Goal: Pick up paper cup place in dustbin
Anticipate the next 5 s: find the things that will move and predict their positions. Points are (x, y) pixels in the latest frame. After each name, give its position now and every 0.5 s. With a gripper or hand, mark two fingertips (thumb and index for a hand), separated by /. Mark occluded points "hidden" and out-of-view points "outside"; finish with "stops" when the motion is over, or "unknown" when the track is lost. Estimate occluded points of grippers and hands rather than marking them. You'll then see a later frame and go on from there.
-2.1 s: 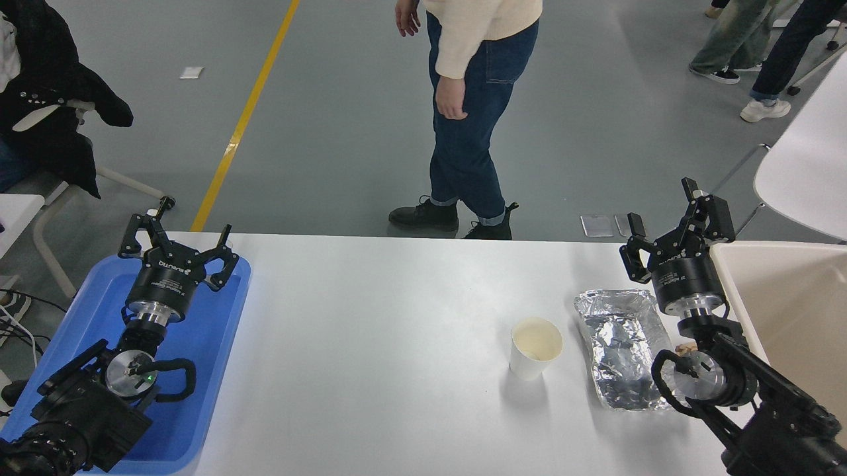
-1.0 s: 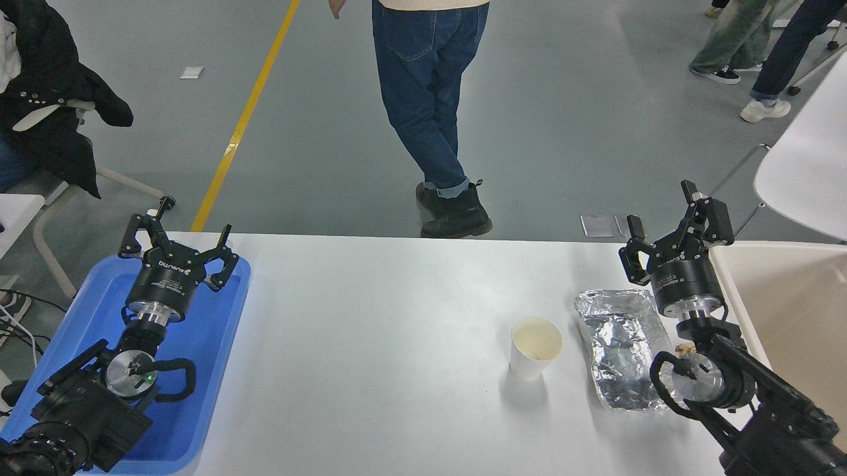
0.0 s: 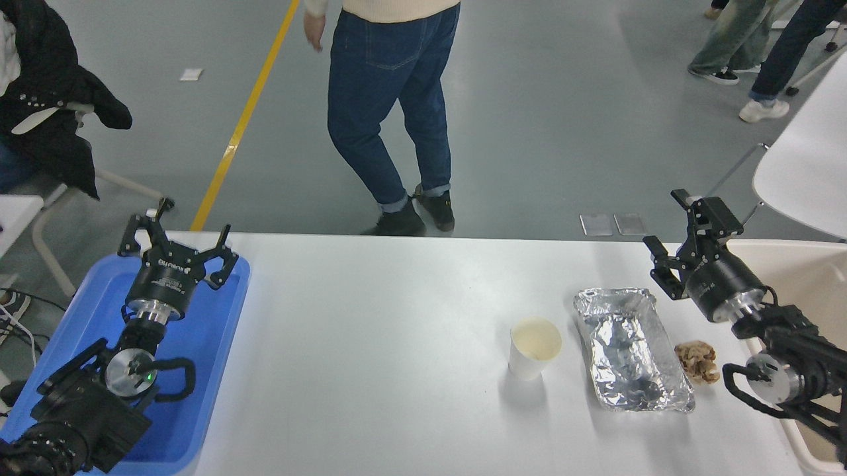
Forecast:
white paper cup: (533, 349) (533, 349) (533, 349) (533, 349) (533, 349) (533, 349) (533, 349) (533, 349) (533, 349) (539, 352) (551, 338)
left hand: outside outside (264, 42)/(260, 55) (254, 65)/(249, 85) (236, 82)/(226, 99) (165, 87)/(159, 104) outside outside outside outside outside
right hand: (315, 42)/(320, 52) (277, 97)/(288, 104) (296, 107)/(306, 116) (341, 113)/(348, 126) (330, 107)/(335, 120) (282, 93)/(288, 107) outside outside outside outside outside
robot's right gripper: (671, 195)/(646, 238) (619, 229)/(639, 266) (586, 256)/(631, 286) (601, 291)/(670, 291) (591, 279)/(661, 269) (570, 277)/(636, 275) (539, 305)/(596, 303) (539, 335)/(592, 329) (557, 346)/(568, 345) (562, 353)/(562, 353) (572, 356)/(572, 356)

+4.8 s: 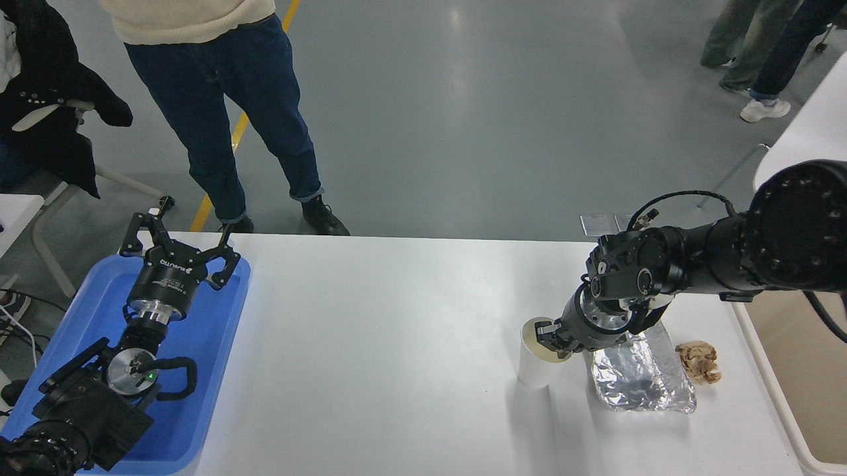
white paper cup: (543, 352) (564, 319) (601, 236) (628, 203) (701, 194) (835, 242) (846, 290) (846, 332) (846, 324) hidden (787, 386)
robot's right gripper: (565, 356)/(565, 356) (586, 327)/(586, 327) (633, 232)/(633, 232) (658, 193)/(658, 193) (735, 195)/(735, 195) outside outside outside outside outside outside

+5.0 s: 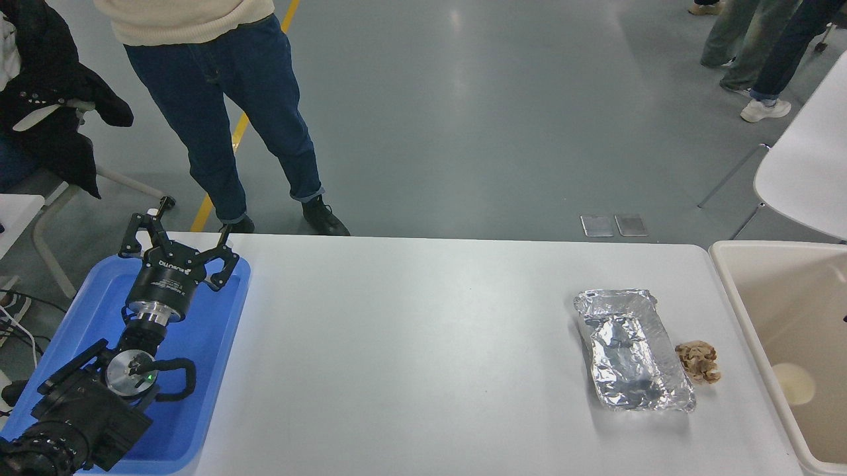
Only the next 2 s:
robot's right gripper: outside outside (828, 313)/outside (797, 303)/outside (770, 300)/outside

